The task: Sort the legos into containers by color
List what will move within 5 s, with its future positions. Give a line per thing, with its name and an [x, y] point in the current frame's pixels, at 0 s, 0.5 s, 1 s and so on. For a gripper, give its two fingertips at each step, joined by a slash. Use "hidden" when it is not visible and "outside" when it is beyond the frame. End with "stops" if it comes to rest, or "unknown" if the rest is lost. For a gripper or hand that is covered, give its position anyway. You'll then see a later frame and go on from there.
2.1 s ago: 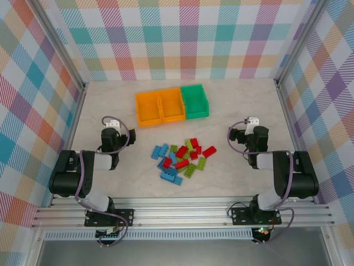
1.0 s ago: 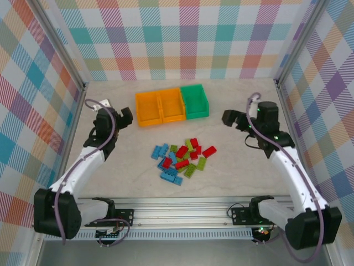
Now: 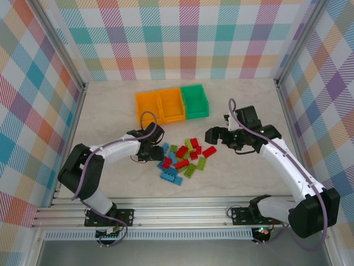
long red lego brick: [209, 152] [209, 152] [209, 152] [209, 152] [209, 152] [209, 152] [209, 152] [209, 152] [209, 152] [213, 155] [205, 116]
robot's left gripper: [147, 158]/[159, 157] [149, 154]/[159, 155] [152, 144]/[157, 144] [147, 96]/[152, 94] [142, 107]/[148, 105] [141, 110]/[151, 105] [146, 117]/[158, 114] [133, 130]/[154, 133] [145, 138]/[158, 155] [150, 145]/[160, 165] [148, 134]/[162, 151]
robot's right gripper: [206, 139]/[222, 143] [206, 139]/[222, 143] [204, 140]/[220, 144] [204, 134]/[219, 139] [208, 135]/[223, 140] [210, 136]/[226, 141] [208, 135]/[224, 139] [209, 146]/[226, 153] [206, 143]/[219, 152] [212, 153]/[216, 156] [205, 115]/[210, 116]

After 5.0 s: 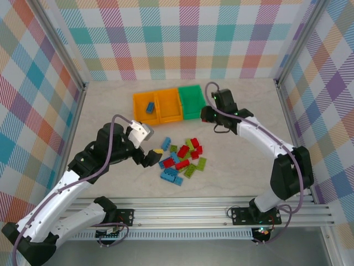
blue lego brick: [166, 144] [166, 144] [166, 144] [166, 144] [163, 137] [157, 127] [146, 108] [144, 115] stops
long red lego brick: [205, 116] [194, 104] [188, 100] stops
robot's left gripper: [148, 133]/[162, 151] [142, 131]/[159, 145] [143, 135]/[162, 142] [161, 137]/[175, 138] [164, 140]/[170, 140] [151, 111]/[155, 110] [143, 102]/[147, 101] [140, 99]/[147, 97] [128, 113]/[141, 117] [138, 168]/[141, 190] [139, 167]/[141, 192]
robot's right gripper: [204, 114]/[209, 114] [193, 102]/[199, 101] [192, 102]/[201, 100] [202, 127]/[216, 125] [199, 141]/[211, 140] [198, 140]/[211, 140] [201, 138]/[215, 138] [200, 138]/[215, 139] [172, 159]/[188, 155] [160, 165]/[176, 157] [165, 164]/[173, 160]

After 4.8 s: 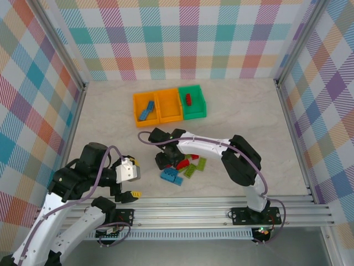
red lego brick: [167, 164] hidden [189, 102] [188, 107] [188, 109] [188, 109] [188, 109] hidden hidden hidden [188, 109]
small lime green lego brick: hidden hidden [174, 149] [174, 149] [174, 149] [174, 149] [174, 150] hidden hidden hidden [174, 110]
robot's left gripper: [139, 168]/[141, 192] [140, 165]/[142, 190] [141, 155]/[148, 178] [139, 148]/[151, 167] [157, 143]/[173, 143] [167, 142]/[177, 141] [168, 147]/[180, 147] [169, 148]/[175, 149] [169, 116]/[175, 116] [166, 99]/[172, 99] [162, 99]/[172, 98]
robot's right gripper: [163, 166]/[174, 160] [167, 157]/[175, 154] [195, 102]/[203, 103] [187, 99]/[200, 101] [202, 129]/[216, 130] [204, 147]/[218, 149] [203, 145]/[218, 148] [201, 145]/[216, 149] [200, 146]/[214, 149] [202, 145]/[216, 148] [204, 146]/[220, 150]

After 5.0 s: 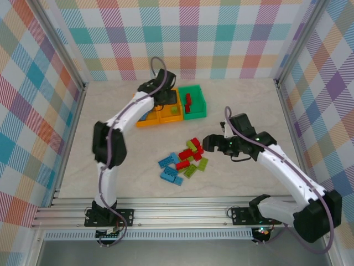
red lego brick: [185, 154] [185, 154] [185, 154] [186, 155] [191, 150] [195, 120] [195, 108] [194, 101] stops
small red lego brick: [197, 156] [197, 156] [197, 156] [199, 156] [206, 153] stops
long red lego brick: [183, 165] [183, 165] [183, 165] [184, 166] [188, 170] stops
lime green lego brick: [190, 171] [190, 171] [190, 171] [191, 172] [195, 176] stops
robot's left gripper: [162, 99]/[172, 98] [146, 120]/[163, 133] [149, 155]/[155, 178] [152, 156]/[156, 179] [155, 158]/[158, 181] [158, 150]/[163, 173] [157, 149]/[163, 171] [153, 135]/[170, 144] [153, 154]/[169, 155] [158, 159]/[172, 164] [160, 159]/[165, 161]
robot's right gripper: [204, 146]/[220, 149] [181, 151]/[198, 151] [179, 150]/[197, 155] [184, 154]/[196, 158] [189, 150]/[195, 153] [194, 113]/[200, 113] [189, 95]/[199, 94] [194, 104]/[207, 102] [202, 133]/[217, 133] [201, 137]/[216, 138] [196, 143]/[209, 144]

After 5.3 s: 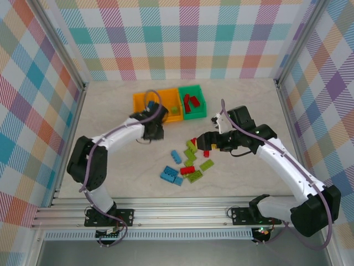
lime green lego brick: [191, 146] [191, 146] [191, 146] [191, 146] hidden hidden hidden hidden hidden [169, 109] [169, 109]
robot's left gripper: [151, 135]/[156, 135] [145, 103]/[149, 101] [140, 107]/[149, 104] [146, 111]/[156, 113] [141, 154]/[150, 169] [152, 152]/[160, 167] [153, 150]/[162, 165] [150, 145]/[161, 162] [135, 137]/[152, 152] [135, 137]/[152, 152] [138, 139]/[154, 154]
robot's right gripper: [197, 146]/[210, 146] [198, 144]/[212, 145] [199, 143]/[212, 145] [189, 156]/[205, 155] [173, 161]/[184, 157] [187, 145]/[197, 144] [190, 149]/[195, 149] [184, 131]/[187, 130] [170, 107]/[172, 107] [168, 107]/[174, 106] [192, 125]/[203, 121]

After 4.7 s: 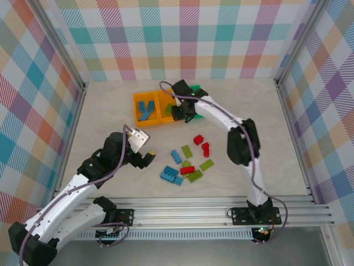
blue lego brick: [176, 157] [176, 157] [176, 157] [176, 157] [176, 157] [176, 157] [176, 157] [176, 157] [175, 155] [168, 143] [144, 106]
red lego brick: [199, 140] [199, 140] [199, 140] [199, 140] [198, 133] [196, 122] [195, 110] [194, 106] stops
robot's left gripper: [135, 137]/[152, 152] [144, 142]/[158, 159] [157, 153]/[163, 173] [157, 153]/[163, 173] [154, 150]/[162, 170] [151, 148]/[160, 168] [145, 139]/[162, 149] [165, 152]/[177, 149] [172, 157]/[179, 155] [164, 142]/[168, 141] [138, 106]/[142, 104]
robot's right gripper: [176, 116]/[182, 115] [191, 137]/[208, 129] [194, 143]/[206, 137] [193, 141]/[201, 137] [194, 121]/[201, 118] [190, 102]/[203, 98] [196, 110]/[211, 106] [198, 146]/[213, 144] [198, 150]/[212, 148] [199, 149]/[214, 147] [200, 146]/[215, 145]

